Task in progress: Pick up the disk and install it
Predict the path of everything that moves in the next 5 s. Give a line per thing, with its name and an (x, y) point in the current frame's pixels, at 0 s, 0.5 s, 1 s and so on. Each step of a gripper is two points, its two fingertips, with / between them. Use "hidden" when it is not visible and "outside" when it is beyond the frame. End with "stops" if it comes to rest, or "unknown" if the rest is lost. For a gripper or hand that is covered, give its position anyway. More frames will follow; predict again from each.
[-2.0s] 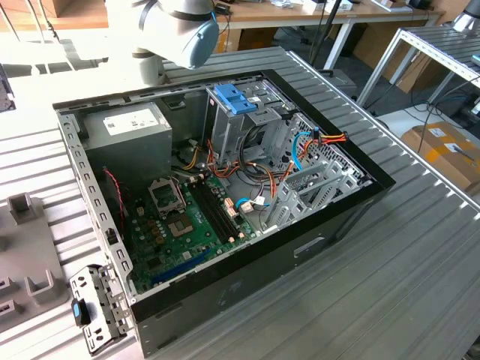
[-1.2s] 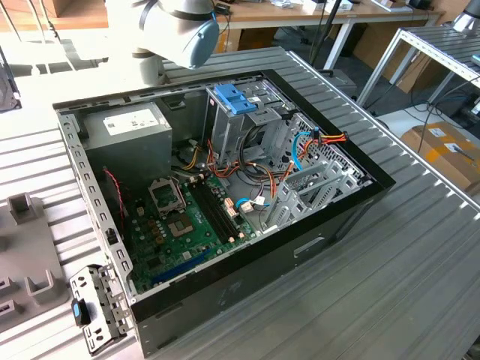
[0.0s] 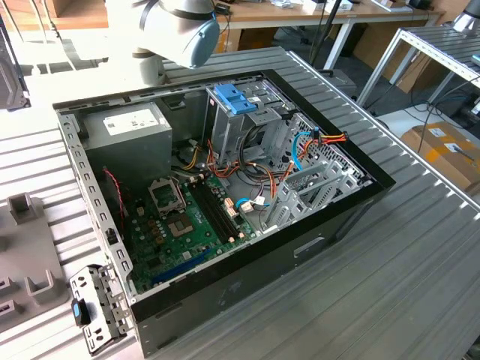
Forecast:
hard disk in blue caddy: (9, 74) (11, 69) (12, 65) (14, 62) (16, 60) (18, 57) (19, 56) (21, 54) (23, 54) stops

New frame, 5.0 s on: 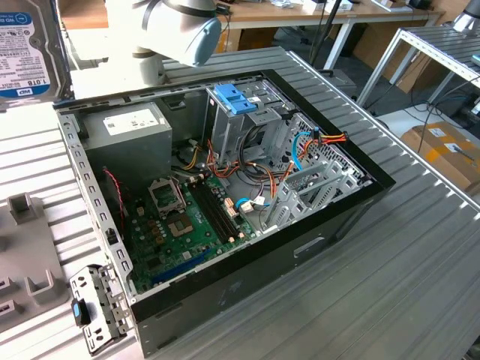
hard disk in blue caddy: (26, 52) (29, 52) (32, 52) (35, 51) (38, 51) (43, 50) (47, 50) (52, 49) (62, 49) (72, 48) (82, 47)
gripper: outside outside outside outside outside/(1, 45) (1, 31)/(7, 44) (7, 30)/(13, 43) (13, 30)/(19, 43) (18, 29)/(24, 42) (51, 27)/(58, 39) (61, 26)/(68, 38)

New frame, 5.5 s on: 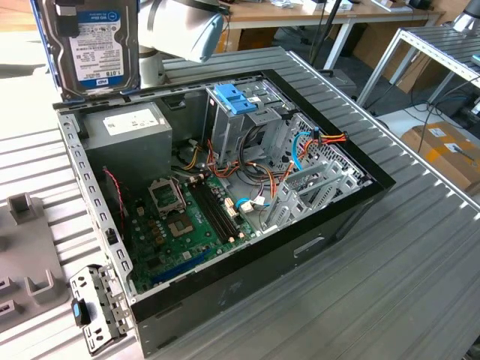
hard disk in blue caddy: (92, 47) (94, 49) (96, 51) (98, 55) (101, 58) (103, 61) (106, 64) (108, 68) (110, 72) (113, 75) (115, 79)
gripper: (63, 26)/(71, 38) (65, 29)/(72, 41) (67, 33)/(74, 46) (69, 37)/(77, 50) (71, 40)/(79, 53) (72, 43)/(80, 56) (75, 47)/(83, 61) (77, 51)/(86, 66) (79, 55)/(88, 70) (81, 59)/(90, 74) (83, 62)/(92, 77)

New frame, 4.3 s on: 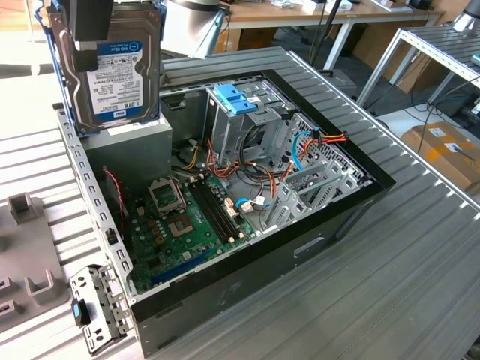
hard disk in blue caddy: (112, 74) (114, 77) (116, 80) (118, 84) (121, 86) (123, 90) (126, 94) (128, 97) (132, 102) (135, 107) (138, 112)
gripper: (80, 57)/(89, 72) (82, 61)/(91, 76) (84, 64)/(93, 79) (87, 69)/(96, 84) (89, 72)/(98, 88) (91, 76)/(101, 93) (93, 81)/(103, 97) (96, 85)/(106, 102) (98, 90)/(109, 107) (102, 95)/(112, 114) (104, 100)/(115, 118)

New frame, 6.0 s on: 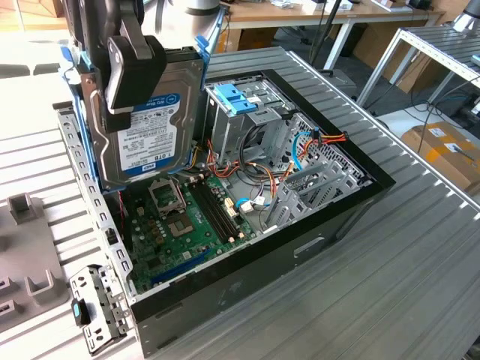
hard disk in blue caddy: (145, 122) (149, 128) (153, 134) (157, 141) (161, 147) (166, 152) (173, 154) (180, 156) (187, 157) (197, 158) (205, 158)
gripper: (110, 111)/(122, 131) (113, 116)/(125, 136) (118, 125)/(130, 146) (121, 131)/(134, 152) (125, 138)/(139, 161) (129, 144)/(142, 167) (133, 152)/(147, 175) (141, 151)/(155, 174) (152, 149)/(167, 172) (161, 150)/(176, 173) (171, 149)/(186, 172)

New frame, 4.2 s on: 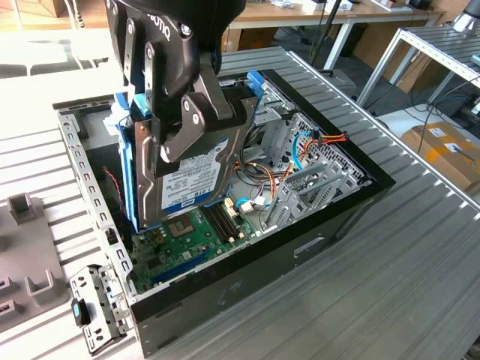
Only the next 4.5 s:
hard disk in blue caddy: (191, 157) (200, 158) (208, 159) (214, 160) (218, 160) (222, 161) (226, 162) (232, 164) (236, 164) (240, 165)
gripper: (155, 149)/(170, 172) (165, 150)/(180, 172) (174, 149)/(189, 172) (179, 150)/(195, 172) (184, 150)/(200, 173) (189, 151)/(205, 174) (194, 152)/(210, 174) (199, 153)/(215, 175) (204, 154)/(220, 176) (208, 154)/(225, 177)

